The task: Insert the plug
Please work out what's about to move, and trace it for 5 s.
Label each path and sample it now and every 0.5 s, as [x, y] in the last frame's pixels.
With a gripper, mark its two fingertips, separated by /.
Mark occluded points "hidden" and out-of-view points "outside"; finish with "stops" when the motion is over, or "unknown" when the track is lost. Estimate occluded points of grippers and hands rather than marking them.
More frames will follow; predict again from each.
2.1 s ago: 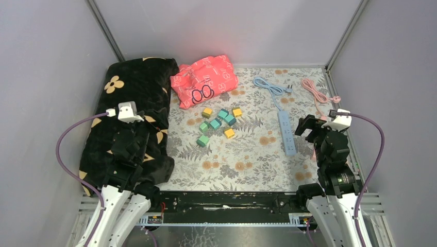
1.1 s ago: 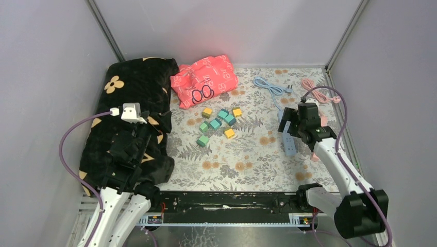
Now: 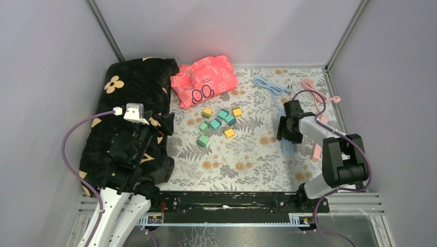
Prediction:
light blue power strip: [286, 133] [281, 133] [264, 135] [252, 132] [251, 132] [251, 132] [251, 132] [246, 136] [242, 140] [240, 142] [238, 143]
robot's left gripper: [154, 110]/[174, 113] [153, 111]/[173, 113] [149, 111]/[170, 112] [150, 111]/[170, 112] [161, 110]/[180, 110] [172, 115]/[189, 116] [175, 118]/[192, 121] [178, 123]/[194, 126] [188, 123]/[204, 124] [191, 128]/[207, 128] [190, 135]/[207, 134]
robot's right gripper: [280, 140]/[292, 142] [275, 141]/[285, 143] [257, 144]/[267, 146] [241, 144]/[252, 147] [239, 141]/[256, 143] [255, 120]/[271, 125] [256, 105]/[268, 111] [254, 114]/[261, 117] [251, 119]/[256, 122] [248, 122]/[253, 125] [253, 116]/[266, 119]

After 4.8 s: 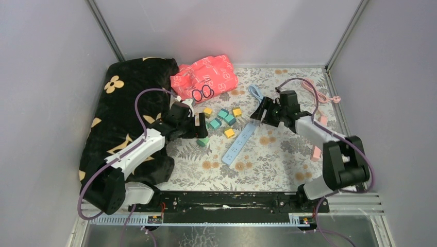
green cube plug: [203, 141] [203, 141] [203, 141] [203, 141] [206, 136] [214, 127] [217, 122] [219, 119] [220, 119] stops
robot's left gripper: [191, 133]/[207, 133] [194, 137]/[209, 137] [198, 138]/[210, 139] [201, 139]/[209, 140] [202, 136]/[211, 135] [211, 125]/[217, 121] [214, 121]/[218, 115] [216, 118]/[220, 112] [217, 119]/[220, 113] [203, 114]/[213, 107] [197, 109]/[211, 113]
robot's right gripper: [251, 117]/[262, 121] [255, 117]/[269, 119] [255, 118]/[270, 120] [253, 118]/[267, 120] [246, 121]/[259, 122] [234, 125]/[245, 123] [223, 125]/[234, 121] [216, 123]/[225, 119] [217, 120]/[221, 118] [216, 123]/[220, 121] [225, 120]/[227, 117]

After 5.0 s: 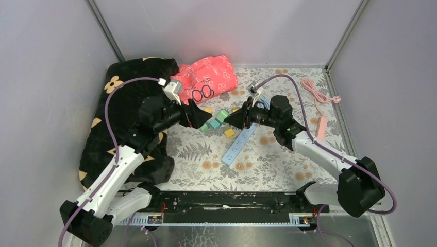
green cube plug: [223, 117] [222, 121] [222, 125] [222, 127] [221, 128] [222, 132] [223, 136] hidden hidden hidden [221, 145]
robot's left gripper: [198, 109]/[212, 114] [211, 114]/[219, 122] [218, 122]/[221, 127] [222, 125]/[223, 128] [219, 126]/[222, 129] [214, 125]/[217, 127] [219, 133]/[223, 135] [225, 133]/[230, 135] [227, 135]/[231, 136] [217, 140]/[222, 142] [217, 142]/[222, 143]
robot's right gripper: [225, 119]/[227, 116] [225, 124]/[226, 120] [224, 128]/[224, 124] [225, 129]/[224, 125] [225, 126]/[227, 120] [240, 115]/[250, 113] [250, 119]/[259, 121] [249, 124]/[256, 127] [242, 134]/[248, 137] [241, 131]/[251, 133] [246, 120]/[253, 122]

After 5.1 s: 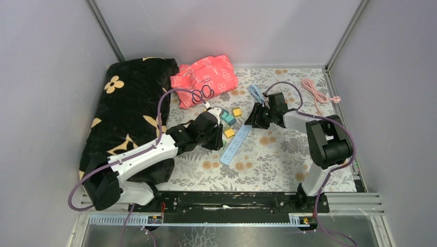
light blue power strip: [236, 143] [236, 143] [236, 144] [234, 146] [229, 153] stops
green cube plug: [221, 145] [224, 143] [227, 142] [227, 143] [227, 143] [229, 142] stops
robot's left gripper: [218, 143]/[223, 144] [224, 140]/[229, 141] [224, 139]/[229, 141] [224, 141]/[228, 142] [225, 140]/[229, 142] [227, 137]/[231, 139] stops
robot's right gripper: [245, 123]/[252, 126] [242, 135]/[247, 137] [244, 116]/[250, 118] [245, 127]/[250, 128] [242, 133]/[245, 135] [246, 131]/[254, 133] [252, 139]/[262, 141] [243, 138]/[249, 141] [243, 140]/[246, 143] stops

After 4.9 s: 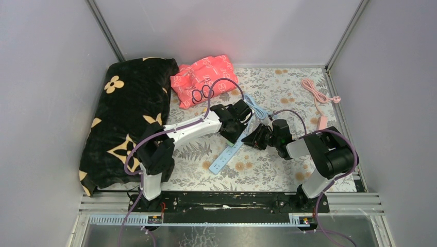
robot's left gripper: [229, 138]/[233, 141] [230, 139]/[234, 141] [231, 140]/[235, 143] [231, 140]/[235, 143] [231, 141]/[235, 143] [232, 141]/[236, 144] [231, 141]/[237, 145] [231, 132]/[244, 138] [204, 122]/[218, 126] [195, 127]/[207, 129] [199, 125]/[208, 127]
robot's right gripper: [242, 140]/[245, 142] [242, 140]/[245, 142] [242, 140]/[245, 142] [242, 140]/[245, 142] [242, 140]/[244, 142] [242, 140]/[244, 142] [242, 140]/[245, 142] [242, 141]/[246, 143] [245, 136]/[255, 140] [249, 134]/[262, 135] [249, 134]/[263, 135]

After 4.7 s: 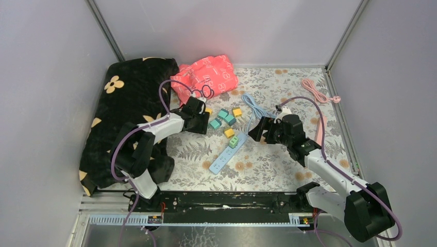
small green plug: hidden hidden hidden [214, 126] [227, 132] [231, 136] [231, 138] [229, 137] [225, 132] [224, 129] [224, 128]
robot's left gripper: [195, 129]/[205, 131] [202, 126]/[207, 127] [205, 127]/[209, 128] [211, 126]/[215, 127] [223, 131]/[226, 134] [228, 135]/[231, 139] [230, 139]/[232, 143] [228, 138]/[230, 142] [221, 129]/[226, 135] [217, 121]/[223, 125] [221, 123]/[223, 125]
robot's right gripper: [249, 133]/[263, 134] [249, 134]/[262, 135] [247, 135]/[260, 135] [242, 131]/[253, 127] [237, 135]/[244, 127] [234, 137]/[236, 130] [234, 139]/[233, 135] [233, 139]/[232, 135] [230, 132]/[230, 130] [229, 129]/[229, 128] [230, 127]/[229, 125]

